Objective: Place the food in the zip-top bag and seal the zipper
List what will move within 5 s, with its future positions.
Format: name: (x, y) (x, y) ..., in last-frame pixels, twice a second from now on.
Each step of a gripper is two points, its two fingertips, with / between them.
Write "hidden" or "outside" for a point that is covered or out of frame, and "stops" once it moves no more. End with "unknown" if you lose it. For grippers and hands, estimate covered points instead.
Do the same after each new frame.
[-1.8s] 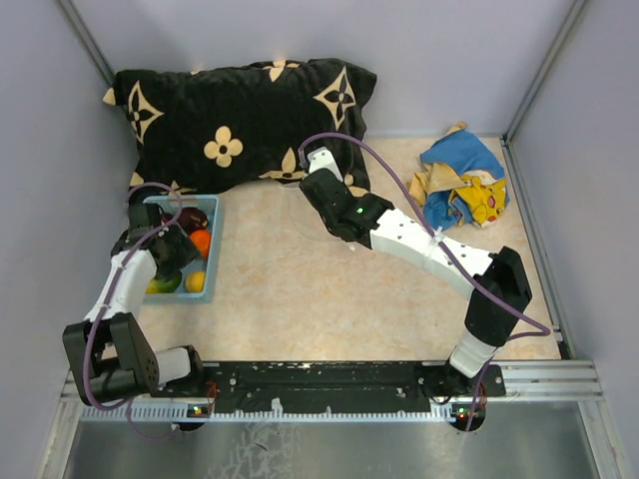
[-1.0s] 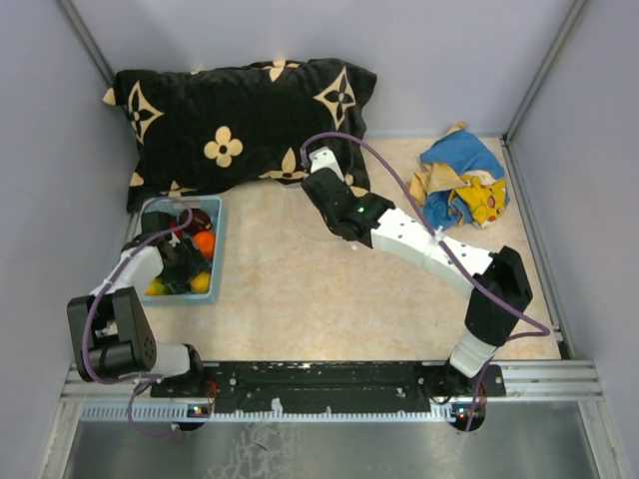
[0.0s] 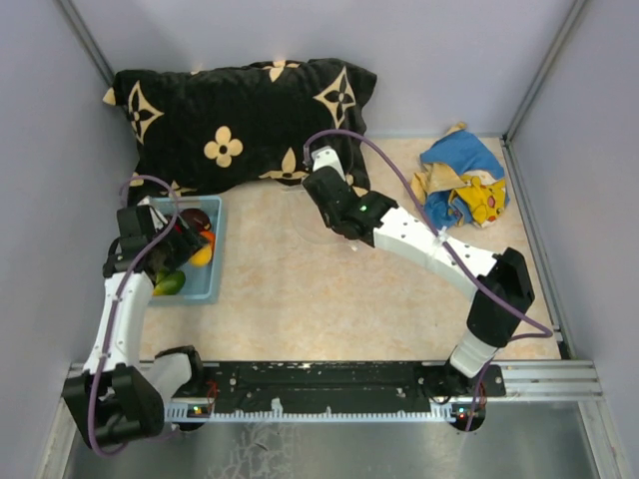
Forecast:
clear zip-top bag: (321, 217) (308, 215) (308, 221) (305, 222) (305, 222) (302, 222) (302, 220) (304, 220) (307, 227) (310, 233) (310, 235)
yellow lemon: (201, 254) (237, 234) (252, 222) (279, 229) (284, 232) (301, 222) (307, 221) (313, 221) hidden hidden hidden
small red-orange fruit: hidden (329, 234) (335, 237) (333, 238) (334, 238) (326, 242) (325, 241) (332, 241) (338, 241) (344, 241) (346, 241)
robot's left gripper: (192, 255)/(209, 241) (233, 228)/(246, 218) (249, 214)/(259, 205) (275, 223)/(287, 214) (278, 227)/(292, 217) (271, 223)/(291, 212) (240, 214)/(265, 205) (194, 228)/(223, 213) (180, 249)/(207, 231) (181, 238)/(209, 222) (188, 251)/(214, 236)
robot's right gripper: (336, 207)/(336, 206) (320, 207)/(321, 207) (313, 216)/(314, 216) (307, 218)/(308, 218) (304, 214)/(304, 214) (304, 215)/(304, 215) (308, 212)/(309, 212) (312, 213)/(313, 213) (314, 215)/(315, 215) (316, 219)/(317, 218) (318, 222)/(319, 221)

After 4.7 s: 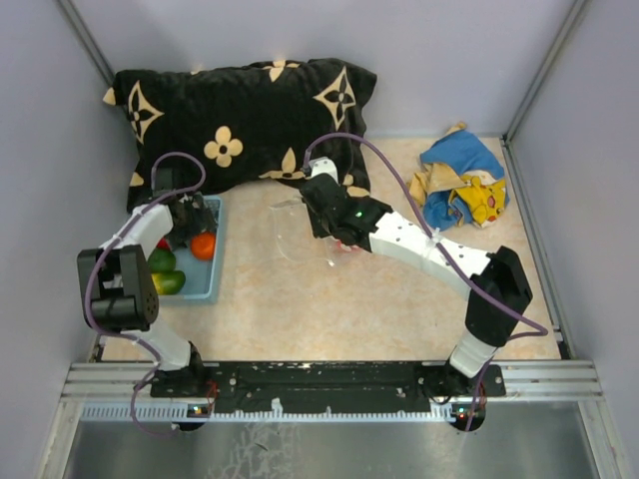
clear zip-top bag: (310, 235) (310, 235) (310, 235) (310, 234) (309, 233) (304, 233) (302, 235) (299, 239) (297, 241) (293, 237) (293, 236)
yellow lemon: hidden hidden hidden hidden (319, 232) (308, 235) (305, 241) (304, 247) (306, 250) (301, 244) (300, 245)
orange: (203, 245) (204, 249) (205, 253) (205, 237) (228, 227) (265, 227) (279, 230) (281, 229) (299, 256) (292, 253) (292, 250)
small red-orange fruit: (345, 241) (346, 241) (346, 241) (346, 241) (341, 244) (334, 248) (330, 254) (324, 264) (322, 266) (317, 261) (320, 258)
robot's left gripper: (186, 245)/(212, 230) (191, 255)/(217, 241) (194, 256)/(218, 243) (188, 238)/(213, 226) (220, 216)/(244, 211) (256, 213)/(278, 218) (275, 215)/(294, 225) (271, 213)/(294, 221) (266, 210)/(294, 214) (238, 222)/(268, 220) (199, 237)/(228, 226)
robot's right gripper: (318, 222)/(319, 222) (318, 222)/(319, 222) (318, 222)/(318, 221) (317, 223)/(318, 223) (313, 220)/(314, 220) (309, 223)/(310, 223) (305, 228)/(306, 228) (302, 230)/(302, 230) stops

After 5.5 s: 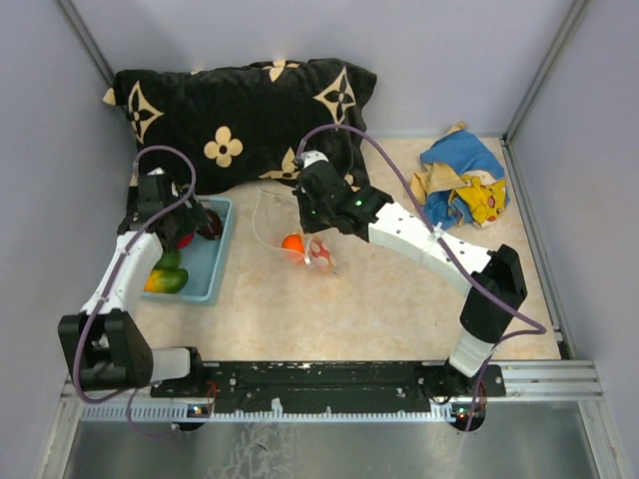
dark maroon apple: (208, 224) (208, 224) (209, 225) (210, 222) (204, 208) (223, 219) (242, 228) (258, 236) (263, 239) (272, 244) (281, 248)
red tomato: (179, 234) (178, 233) (176, 233) (177, 233) (192, 241) (193, 241) hidden hidden (184, 229) hidden hidden
robot's left gripper: (183, 233)/(208, 219) (190, 218)/(214, 205) (196, 231)/(222, 218) (201, 231)/(224, 219) (190, 211)/(214, 198) (213, 222)/(235, 212) (252, 228)/(269, 224) (261, 239)/(280, 232) (253, 240)/(276, 232) (248, 238)/(274, 229) (229, 232)/(256, 224)
robot's right gripper: (302, 222)/(303, 221) (302, 222)/(303, 221) (302, 222)/(302, 222) (300, 223)/(301, 223) (303, 225)/(304, 224) (307, 226)/(307, 225) (297, 228)/(298, 228) (291, 229)/(292, 228) (285, 229)/(286, 229) stops

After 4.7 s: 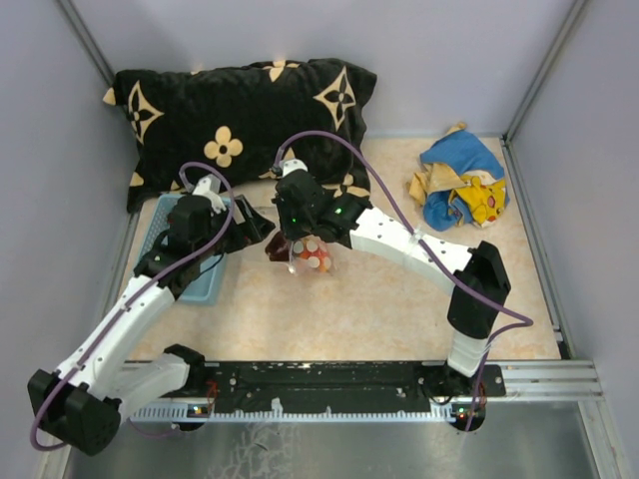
clear zip-top bag: (292, 241) (290, 241) (293, 240) (297, 237) (301, 236) (306, 235) stops
dark maroon apple: (281, 247) (281, 248) (294, 245) (313, 239) (318, 237) (322, 234) (313, 233) stops
green-orange mango: hidden hidden hidden (166, 280) (166, 280) (166, 280) (166, 280) (166, 280) (174, 282) (189, 284) (192, 283)
small red-orange fruit: (318, 257) (320, 255) (319, 257) (317, 261) (323, 257) (332, 250) stops
robot's left gripper: (246, 234)/(272, 224) (222, 242)/(247, 235) (255, 246)/(255, 246) (265, 233)/(265, 233) (244, 230)/(262, 228) (193, 236)/(228, 226) (171, 270)/(201, 251) (157, 278)/(184, 256) (158, 269)/(178, 248) (180, 269)/(201, 252) (176, 276)/(199, 256)
robot's right gripper: (282, 229)/(282, 229) (285, 228)/(285, 228) (299, 223)/(300, 222) (326, 207)/(326, 206) (325, 209)/(326, 208) (320, 203)/(321, 203) (318, 212)/(318, 211) stops

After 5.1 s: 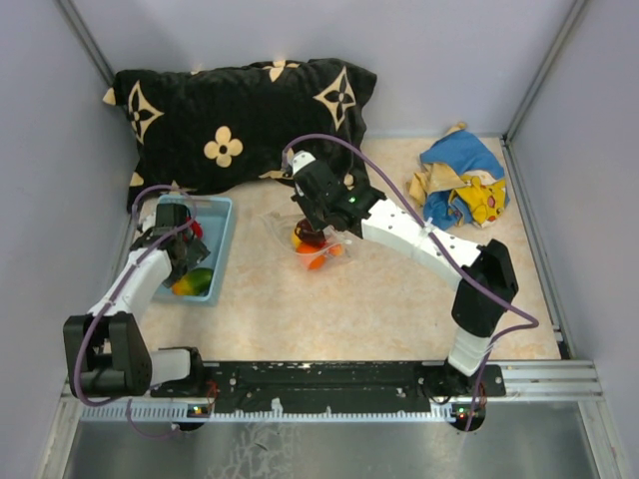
green-orange mango: (193, 282) (202, 284) (202, 284) (202, 283) (202, 282) (203, 282) (206, 282) (209, 280) (212, 266) (213, 251) (235, 240)
robot's left gripper: (177, 279)/(200, 259) (185, 281)/(210, 263) (176, 275)/(206, 265) (187, 282)/(216, 274) (193, 282)/(221, 273) (189, 269)/(217, 258) (193, 283)/(222, 273) (201, 284)/(224, 276) (201, 274)/(223, 264) (200, 247)/(221, 237) (230, 227)/(249, 226)

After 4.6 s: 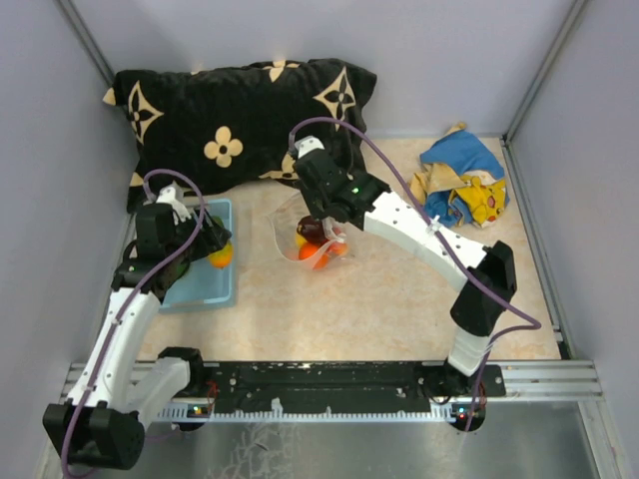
clear zip-top bag: (309, 234) (307, 234) (306, 235) (306, 236) (305, 236) (306, 235) (310, 235) (314, 235) (318, 235) (321, 234) (316, 234)
orange: (313, 255) (311, 256) (309, 257) (308, 257) (307, 258) (309, 258) (314, 256) (320, 254) (326, 251) (331, 249) (323, 251)
dark maroon apple: (312, 231) (311, 232) (311, 234) (310, 235) (310, 235) (310, 234) (315, 233) (320, 231) (326, 230) (330, 229) (325, 230)
green-orange mango: (218, 245) (241, 238) (265, 230) (280, 225) (280, 224) (281, 224) (288, 226) (295, 228) (302, 230) (308, 232) (303, 232)
small red-orange fruit: (338, 246) (337, 248) (335, 250) (333, 251) (333, 251) (334, 251) (339, 249) (345, 247) (351, 245) (356, 243) (349, 246)
robot's left gripper: (208, 241)/(229, 233) (234, 221)/(253, 223) (263, 214)/(278, 229) (281, 216)/(295, 237) (277, 211)/(294, 229) (270, 206)/(293, 226) (257, 203)/(280, 215) (270, 239)/(277, 240) (279, 225)/(279, 225) (261, 220)/(278, 220) (184, 239)/(211, 230)
robot's right gripper: (316, 204)/(317, 204) (311, 211)/(312, 210) (310, 212)/(311, 212) (308, 214)/(309, 213) (308, 215)/(308, 214) (307, 216)/(307, 215) (306, 216)/(307, 215) (307, 217)/(308, 216) (326, 210)/(327, 209) (331, 207)/(332, 206) (325, 208)/(326, 207)

